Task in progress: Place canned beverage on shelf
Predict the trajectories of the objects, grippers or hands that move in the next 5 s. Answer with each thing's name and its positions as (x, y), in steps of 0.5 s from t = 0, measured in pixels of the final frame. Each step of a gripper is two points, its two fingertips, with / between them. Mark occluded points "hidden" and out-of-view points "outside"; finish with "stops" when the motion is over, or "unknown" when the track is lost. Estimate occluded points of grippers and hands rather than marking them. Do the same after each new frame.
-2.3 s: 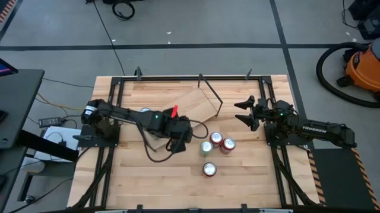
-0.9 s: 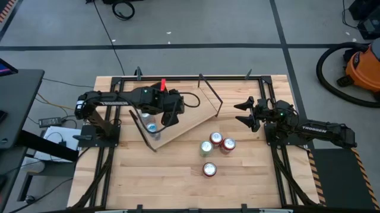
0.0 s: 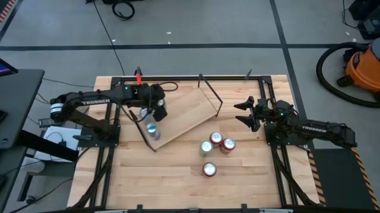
robot's left gripper: (158, 98)/(164, 108) (158, 101)/(164, 110) (158, 101)/(164, 110) (159, 100)/(165, 109) (158, 102)/(165, 111) (158, 102)/(165, 112) (159, 103)/(166, 114) (160, 97)/(168, 109) (166, 100)/(172, 113) (177, 117)/(182, 133) (187, 135)/(190, 151)

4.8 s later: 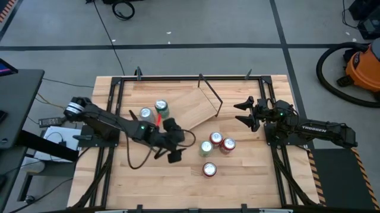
robot's left gripper: (183, 132)/(186, 148) (193, 138)/(195, 155) (201, 152)/(201, 169) (204, 140)/(208, 157) (207, 135)/(212, 150) (208, 135)/(213, 151) (205, 137)/(209, 152) (204, 138)/(207, 152) (203, 139)/(205, 151) (197, 134)/(200, 146) (187, 124)/(191, 137)

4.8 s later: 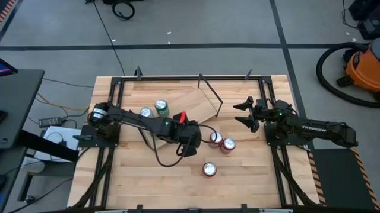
robot's left gripper: (191, 127)/(194, 140) (182, 121)/(186, 133) (178, 119)/(182, 132) (170, 113)/(175, 125) (168, 115)/(174, 126) (168, 115)/(174, 127) (167, 114)/(173, 126) (166, 114)/(173, 126) (166, 114)/(173, 127) (166, 114)/(172, 127) (177, 106)/(184, 120)

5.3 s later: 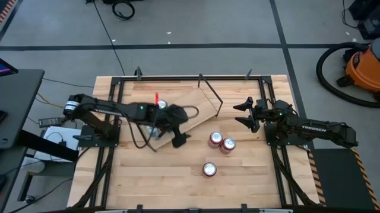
robot's left gripper: (186, 121)/(191, 136) (200, 144)/(200, 161) (209, 155)/(208, 174) (215, 158)/(213, 176) (213, 161)/(211, 178) (212, 163)/(211, 177) (212, 160)/(211, 173) (206, 140)/(206, 154) (202, 128)/(203, 141) (197, 116)/(198, 128) (190, 101)/(192, 113)

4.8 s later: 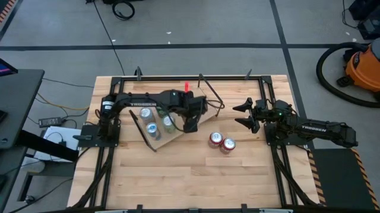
red can: hidden hidden (185, 97) (180, 98) (177, 98) (176, 100) stops
robot's left gripper: (193, 108)/(194, 121) (186, 93)/(189, 105) (188, 91)/(191, 102) (176, 89)/(182, 98) (175, 93)/(181, 102) (174, 95)/(179, 103) (173, 95)/(180, 105) (176, 91)/(183, 101) (183, 94)/(188, 106) (189, 104)/(194, 117) (199, 119)/(203, 132)

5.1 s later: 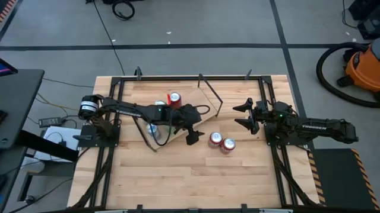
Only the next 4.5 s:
red can: (216, 140) (216, 140) (216, 140) (216, 140) (216, 140) (215, 139) (214, 138) hidden hidden (191, 115)
robot's left gripper: (201, 120)/(204, 133) (217, 123)/(218, 138) (221, 129)/(221, 145) (222, 128)/(221, 144) (218, 131)/(217, 147) (217, 133)/(217, 146) (213, 129)/(213, 141) (203, 120)/(204, 133) (193, 110)/(196, 121) (187, 106)/(192, 117)

